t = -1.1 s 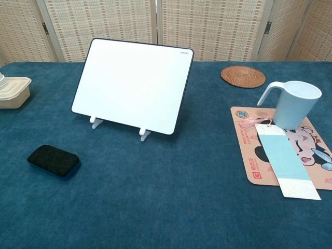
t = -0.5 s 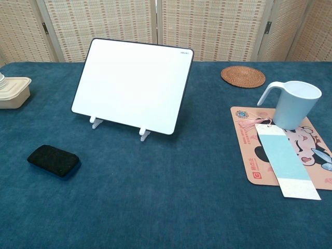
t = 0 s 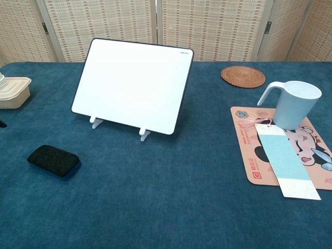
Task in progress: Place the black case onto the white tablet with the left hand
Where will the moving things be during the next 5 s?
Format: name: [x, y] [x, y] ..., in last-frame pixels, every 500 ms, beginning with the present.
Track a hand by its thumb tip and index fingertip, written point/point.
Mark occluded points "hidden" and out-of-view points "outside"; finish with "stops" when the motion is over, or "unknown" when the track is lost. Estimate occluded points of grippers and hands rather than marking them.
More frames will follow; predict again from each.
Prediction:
black eraser case: [54, 162] [54, 162] [54, 162] [53, 163] [52, 164] [47, 152] [52, 101] [86, 75] [110, 67] [132, 78] [138, 84]
left robot hand: [0, 165]/[6, 126] [21, 169]/[48, 133] [38, 168]/[61, 140] [44, 169]/[62, 146] [46, 172]/[60, 152] [41, 160]/[54, 141] [47, 109]/[55, 87] [84, 85]/[87, 61] [108, 77]/[111, 54] [130, 87]/[133, 67] [136, 92]/[139, 74]

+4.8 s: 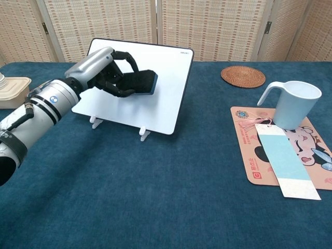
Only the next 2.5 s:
black eraser case: [136, 83] [141, 87] stops
left robot hand: [134, 91]/[137, 72] [140, 94]/[144, 77] [142, 96]/[146, 78] [141, 94]/[147, 69] [110, 96]/[119, 59] outside

